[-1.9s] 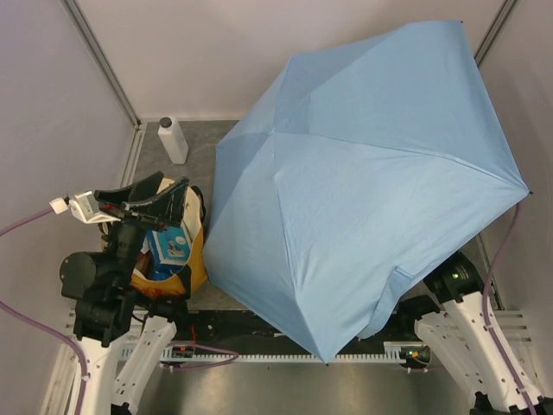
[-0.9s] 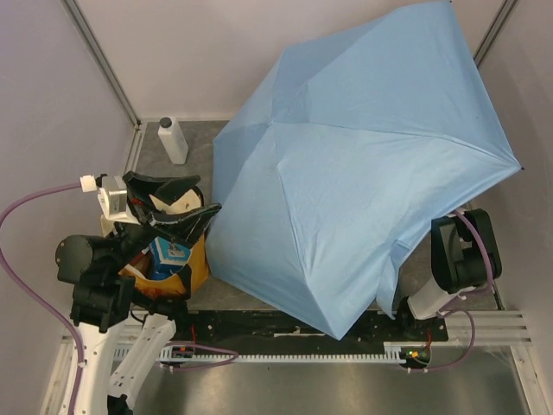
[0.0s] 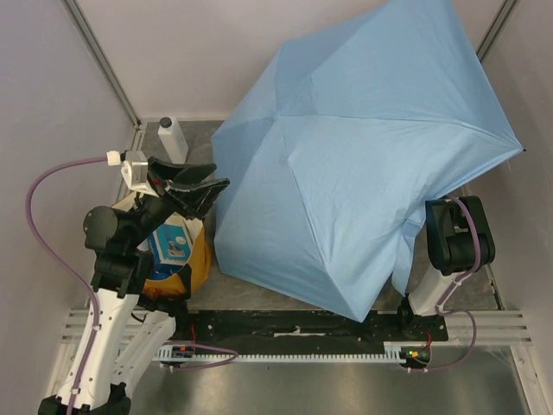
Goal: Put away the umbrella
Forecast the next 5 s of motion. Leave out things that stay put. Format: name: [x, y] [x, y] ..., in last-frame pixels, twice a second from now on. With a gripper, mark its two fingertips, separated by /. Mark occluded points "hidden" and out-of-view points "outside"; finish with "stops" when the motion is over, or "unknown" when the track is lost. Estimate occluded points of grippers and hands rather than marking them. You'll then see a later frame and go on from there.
light blue folding umbrella: [358, 156] [369, 176] [342, 171] [349, 177] [356, 180] [355, 177] [347, 162] [336, 155] [321, 138] [317, 138] [306, 132]
robot's left gripper: [216, 164]/[228, 177] [258, 186]/[270, 193] [239, 190]/[256, 204] [245, 190]/[266, 199] [262, 186]/[276, 198] [321, 181]/[337, 202] [322, 218]/[345, 251] [297, 206]/[315, 223] [275, 190]/[293, 204] [269, 191]/[288, 205] [240, 181]/[261, 195]
robot's right gripper: [343, 168]/[364, 160] [317, 166]/[342, 163] [292, 163]/[318, 166] [293, 172]/[322, 170] [321, 197]/[350, 194] [301, 179]/[330, 181] [284, 164]/[314, 164] [309, 182]/[338, 177] [342, 197]/[369, 190] [318, 168]/[339, 154] [299, 177]/[299, 177]

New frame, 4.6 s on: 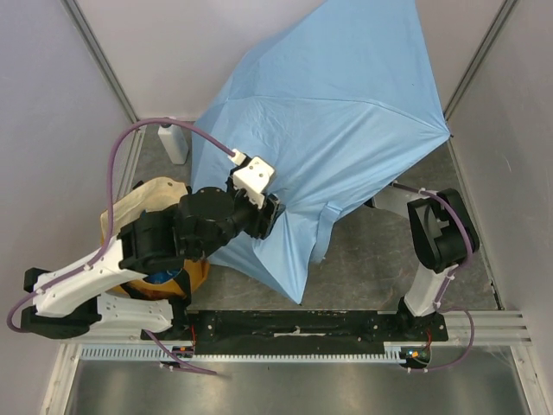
light blue folding umbrella: [316, 138] [313, 130] [347, 118] [369, 112] [380, 112] [377, 119] [370, 129] [361, 127] [345, 122] [347, 145] [346, 147]
robot's left gripper: [265, 191]/[283, 205] [231, 180]/[254, 195] [215, 168]/[238, 189] [216, 202]/[228, 225] [291, 246]/[304, 258] [312, 212]/[322, 216] [349, 203]/[355, 204] [365, 199]/[366, 198] [350, 190]/[350, 190] [341, 202]/[341, 202] [335, 205]/[336, 205]
robot's right gripper: [312, 166]/[324, 156] [303, 183]/[303, 183] [343, 193]/[343, 193] [334, 188]/[334, 188] [322, 196]/[322, 196] [324, 212]/[324, 212] [323, 222]/[323, 222] [323, 223]/[323, 223] [334, 209]/[348, 210] [326, 155]/[341, 161] [336, 155]/[336, 155]

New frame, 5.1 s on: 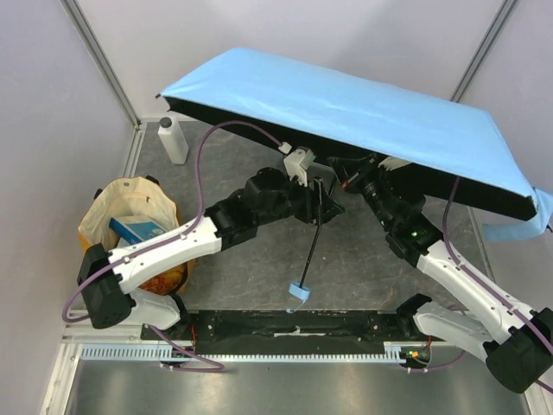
light blue folding umbrella: [346, 147] [345, 152] [342, 147] [342, 148] [340, 146] [340, 146] [340, 147] [340, 144] [341, 151] [344, 159] [340, 167]
robot's left gripper: [328, 202]/[342, 208] [321, 219]/[332, 225] [334, 225]/[334, 225] [336, 227]/[336, 227] [336, 226]/[336, 226] [337, 228]/[337, 228] [338, 228]/[338, 228] [339, 226]/[339, 226] [337, 223]/[337, 223] [340, 237]/[340, 237] [337, 236]/[337, 236]
robot's right gripper: [333, 158]/[333, 158] [329, 160]/[329, 160] [329, 157]/[330, 157] [343, 134]/[349, 140] [349, 114]/[353, 123] [351, 110]/[353, 117] [352, 107]/[353, 113] [352, 107]/[353, 109] [352, 109]/[352, 111] [362, 132]/[363, 133] [352, 147]/[353, 148]

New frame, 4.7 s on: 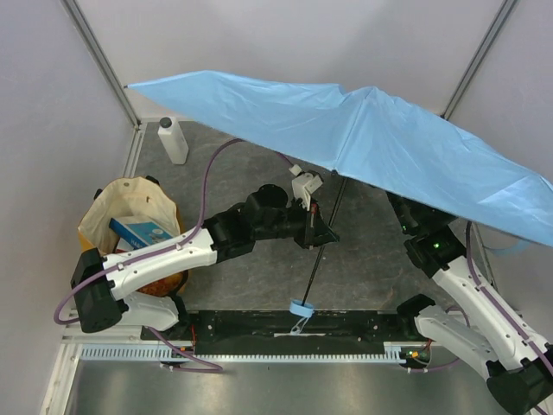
light blue folding umbrella: [346, 160] [336, 174] [331, 160] [335, 143] [344, 122] [318, 134] [306, 172] [326, 188] [342, 175] [339, 173] [332, 174]
robot's left gripper: [337, 235]/[337, 235] [336, 233]/[339, 235] [308, 245]/[316, 254] [326, 259]/[326, 259] [322, 247]/[322, 247] [325, 247]/[325, 247] [313, 245]/[313, 245] [309, 247]/[316, 247] [302, 253]/[310, 255] [317, 255]/[320, 256] [321, 240]/[325, 242]
robot's right gripper: [354, 144]/[355, 145] [350, 148]/[350, 149] [339, 134]/[339, 135] [351, 116]/[352, 117] [341, 126]/[342, 128] [325, 123]/[326, 124] [301, 202]/[301, 203] [320, 206]/[320, 208] [340, 188]/[340, 189] [340, 183]/[340, 184] [333, 184]/[333, 184]

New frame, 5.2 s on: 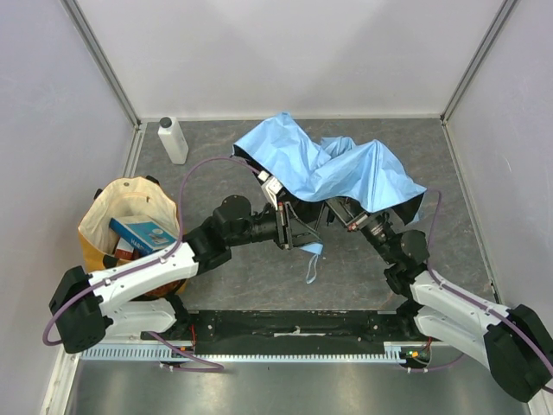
light blue folding umbrella: [328, 175] [351, 168] [346, 167] [349, 172] [357, 176] [356, 181] [353, 185] [350, 192] [349, 197] [347, 189] [336, 208]
robot's left gripper: [319, 236]/[323, 237] [287, 244]/[296, 250] [221, 147]/[245, 146] [258, 143]/[276, 144] [336, 198]/[338, 199] [344, 195]/[346, 196] [292, 219]/[302, 229] [272, 210]/[286, 216] [289, 220]/[290, 221] [270, 217]/[278, 223] [259, 230]/[269, 233]
robot's right gripper: [326, 196]/[325, 196] [350, 181]/[350, 181] [341, 188]/[341, 188] [341, 189]/[340, 189] [340, 188]/[339, 188] [337, 195]/[337, 195] [337, 199]/[337, 199] [335, 212]/[335, 211] [333, 217]/[334, 215] [336, 200]/[337, 199] [331, 224]/[333, 224]

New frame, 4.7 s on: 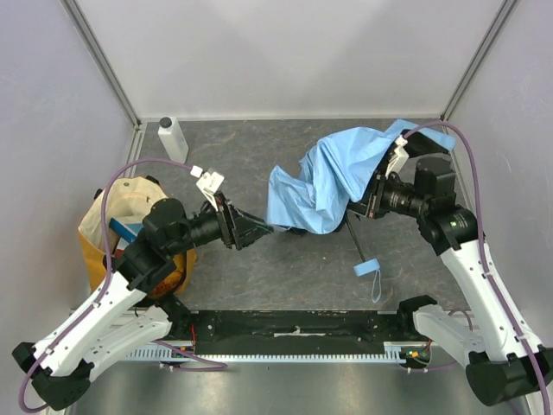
light blue folding umbrella: [346, 185] [332, 219] [328, 230] [328, 234] [328, 235] [326, 237] [325, 238] [326, 237] [326, 236] [325, 236] [321, 228]
robot's left gripper: [265, 221]/[273, 227] [262, 235]/[273, 237] [276, 250]/[286, 251] [285, 246]/[294, 246] [283, 252]/[283, 252] [280, 253]/[280, 253] [281, 237]/[292, 239] [297, 248]/[309, 249] [285, 261]/[285, 261] [286, 260]/[286, 260] [275, 248]/[285, 250]
robot's right gripper: [340, 202]/[342, 202] [322, 236]/[324, 236] [313, 252]/[315, 252] [312, 250]/[313, 250] [316, 254]/[323, 254] [332, 251]/[345, 251] [346, 194]/[366, 194] [336, 231]/[343, 230] [328, 236]/[339, 235] [316, 270]/[329, 266] [312, 268]/[312, 268]

